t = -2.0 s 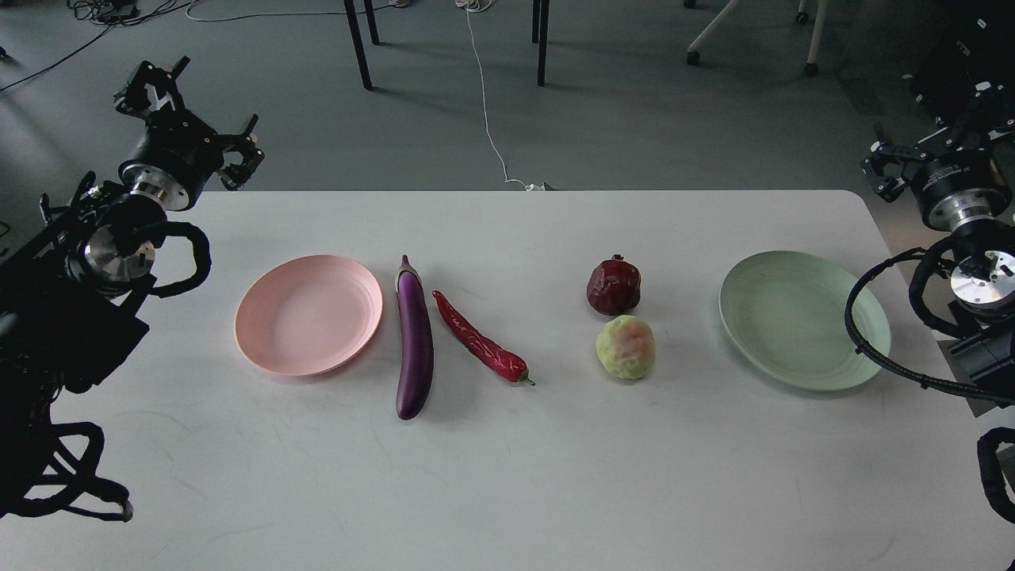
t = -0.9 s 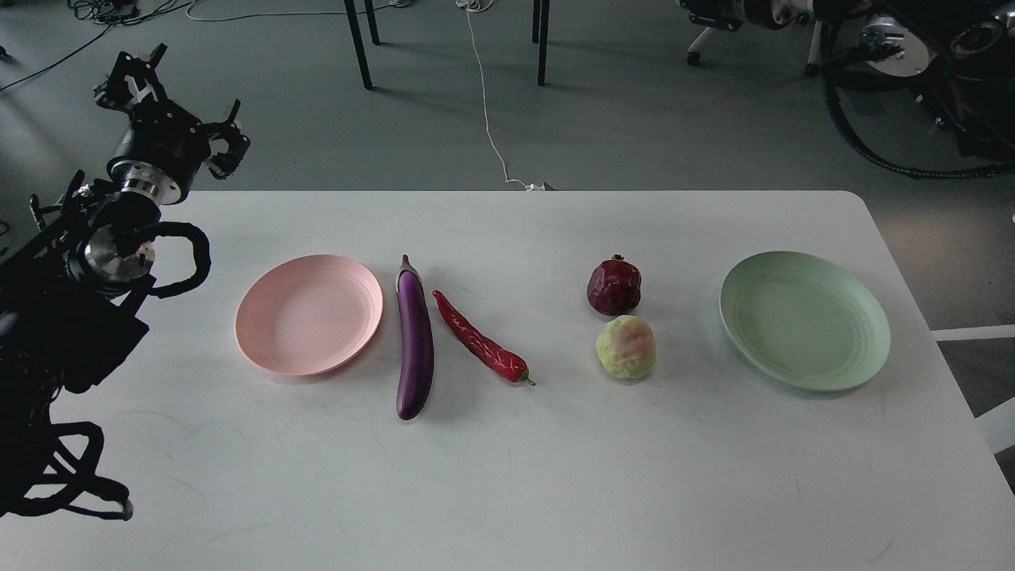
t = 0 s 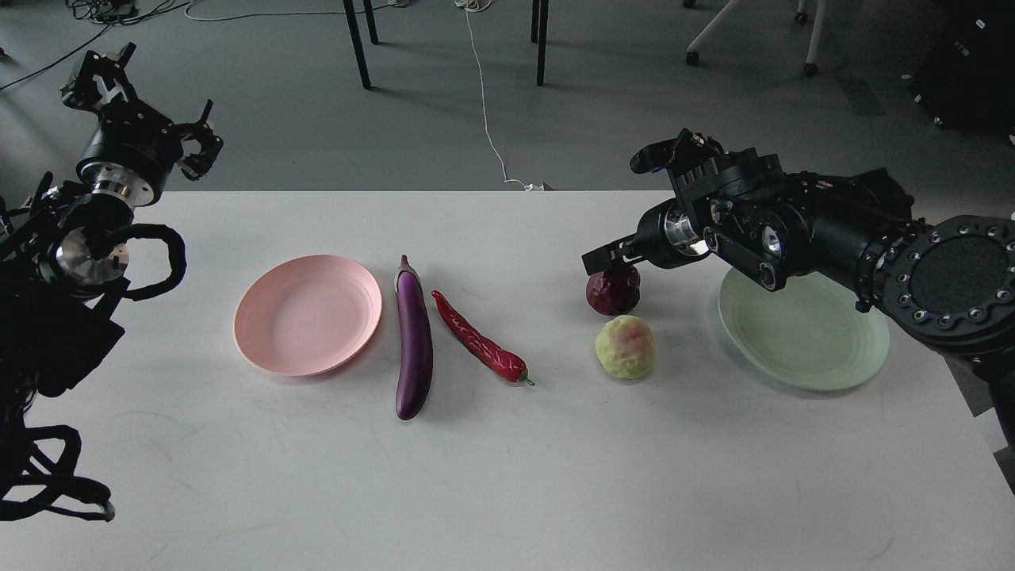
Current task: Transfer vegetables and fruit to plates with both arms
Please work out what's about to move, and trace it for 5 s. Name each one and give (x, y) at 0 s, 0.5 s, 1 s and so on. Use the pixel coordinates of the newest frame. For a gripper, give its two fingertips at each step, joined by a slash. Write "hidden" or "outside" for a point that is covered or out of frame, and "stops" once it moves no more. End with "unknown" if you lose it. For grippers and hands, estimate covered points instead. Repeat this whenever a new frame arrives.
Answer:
dark red pomegranate: (614, 287) (636, 297) (623, 271) (792, 301) (836, 346) stops
green-pink peach: (625, 347) (625, 347) (625, 347) (625, 347) (625, 347) (625, 350) (626, 354) (650, 318) (748, 302) (764, 300) (764, 300)
robot's left gripper: (133, 49)/(207, 99) (133, 52)/(206, 102) (133, 53)/(206, 103) (119, 49)/(193, 100) (120, 50)/(194, 101) (109, 48)/(184, 98) (82, 58)/(159, 108) (70, 61)/(148, 112) (75, 60)/(152, 110) (72, 55)/(150, 106) outside/(283, 63)
robot's right gripper: (589, 267)/(641, 252) (609, 281)/(644, 274) (596, 255)/(623, 248) (753, 276)/(786, 270) (783, 290)/(841, 278) (663, 279)/(712, 260) (587, 352)/(627, 322) (616, 351)/(640, 331) (730, 289)/(763, 278) (740, 291)/(794, 276) (733, 83)/(776, 111)

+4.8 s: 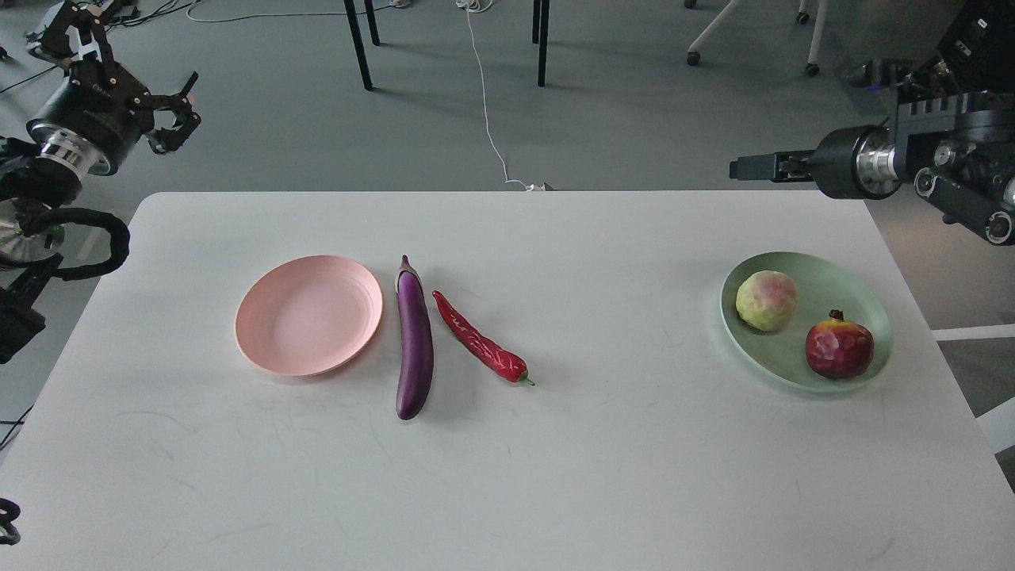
purple eggplant: (414, 339) (414, 339) (414, 339) (414, 339) (411, 338) (428, 335) (377, 300) (315, 290) (292, 308) (295, 316) (295, 316)
red chili pepper: (482, 343) (482, 343) (482, 343) (482, 343) (482, 343) (513, 359) (523, 363) stops
robot's left gripper: outside/(199, 68) (406, 117)/(378, 158) (431, 317)/(386, 286) (451, 335)/(406, 304) (426, 359)/(384, 334) (427, 362)/(408, 350) (431, 338)/(416, 327) (297, 315)/(270, 304) (306, 320)/(260, 303) (447, 295)/(406, 269) (513, 382)/(478, 348)
robot's right gripper: (733, 166)/(788, 168) (774, 6)/(775, 72) (971, 89)/(892, 140) (967, 154)/(887, 191) (962, 153)/(882, 190) (969, 151)/(888, 189) (973, 146)/(892, 185) (974, 145)/(893, 184) (980, 146)/(899, 185) (981, 148)/(900, 188) (991, 150)/(909, 190)

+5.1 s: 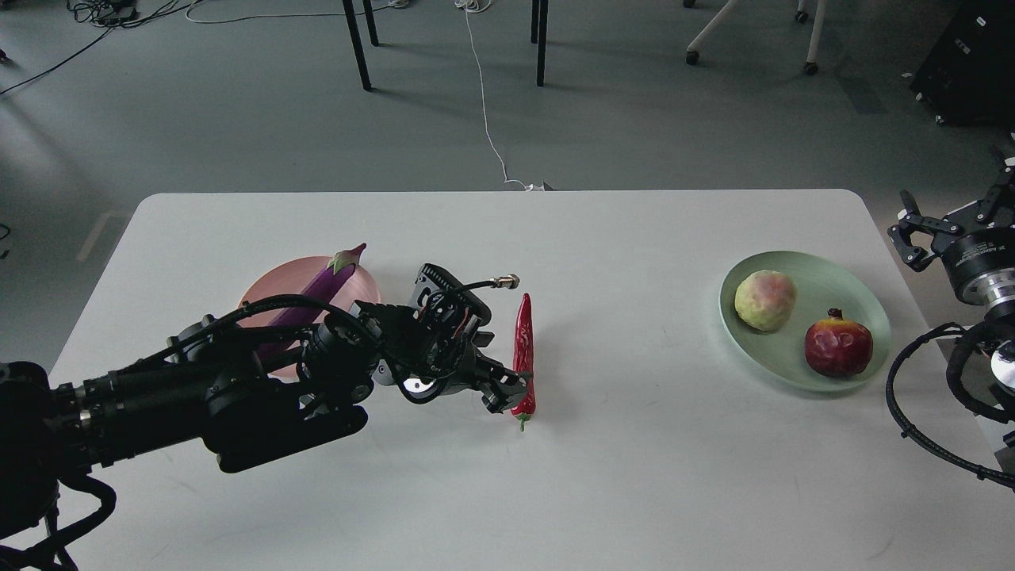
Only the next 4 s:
red chili pepper: (523, 363) (523, 363) (514, 352) (500, 336) (363, 293) (348, 315) (343, 322) stops
robot's left gripper: (524, 385)/(488, 350) (537, 383)/(500, 350) (517, 386)/(498, 369) (491, 371)/(481, 362) (352, 323)/(334, 311) (349, 326)/(307, 301) (386, 177)/(346, 210) outside/(358, 53) (215, 13)/(294, 64)
robot's right gripper: (990, 150)/(908, 190) (972, 153)/(895, 195) (974, 150)/(897, 192) (981, 149)/(903, 191) (1004, 144)/(923, 187) outside/(937, 163) outside/(988, 108) outside/(979, 34) (981, 15)/(887, 57)

